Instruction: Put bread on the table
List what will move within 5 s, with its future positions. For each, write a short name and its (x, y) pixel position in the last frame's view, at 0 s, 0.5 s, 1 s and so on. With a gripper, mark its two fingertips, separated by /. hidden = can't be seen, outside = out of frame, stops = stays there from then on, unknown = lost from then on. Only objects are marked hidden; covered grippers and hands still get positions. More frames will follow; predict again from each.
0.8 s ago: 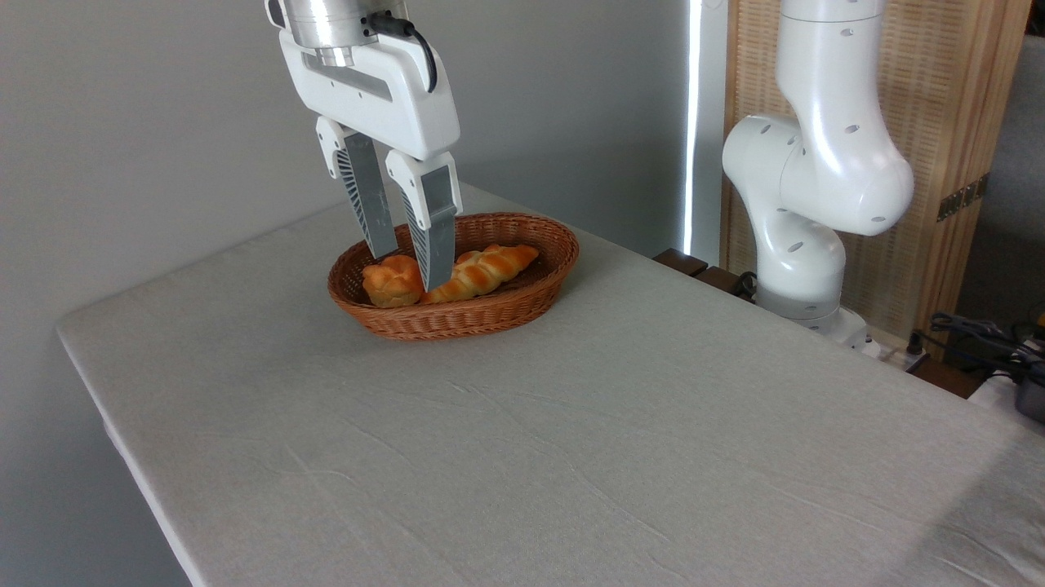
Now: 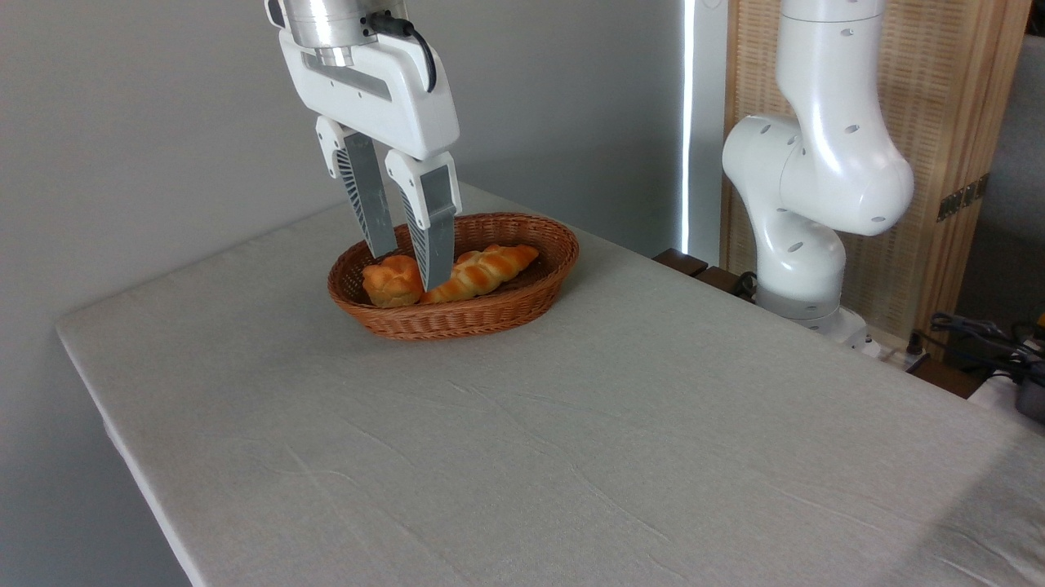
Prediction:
round bread bun: (394, 282) (394, 282) (394, 282) (394, 282) (394, 282) (398, 277) (408, 265) (405, 251) (390, 309) (389, 380) (389, 408)
robot gripper: (385, 256)/(434, 290) (376, 243)/(402, 275) (366, 231)/(370, 259) (387, 245)/(380, 277) (402, 262)/(389, 299) (400, 264)/(388, 300) (408, 253)/(400, 285) (404, 241)/(399, 269) (391, 297)/(389, 328) (383, 361)/(379, 401) (376, 359)/(375, 403)

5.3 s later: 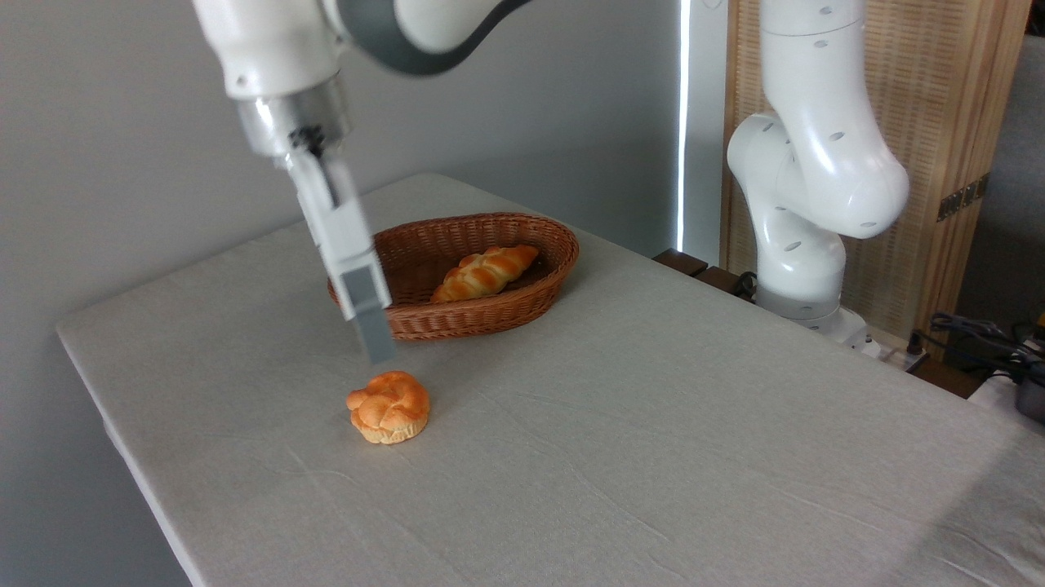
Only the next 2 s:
robot gripper: (377, 320)/(380, 362) (354, 284)/(407, 318) (362, 286)/(417, 322) (364, 282)/(417, 318) (371, 282)/(426, 318)

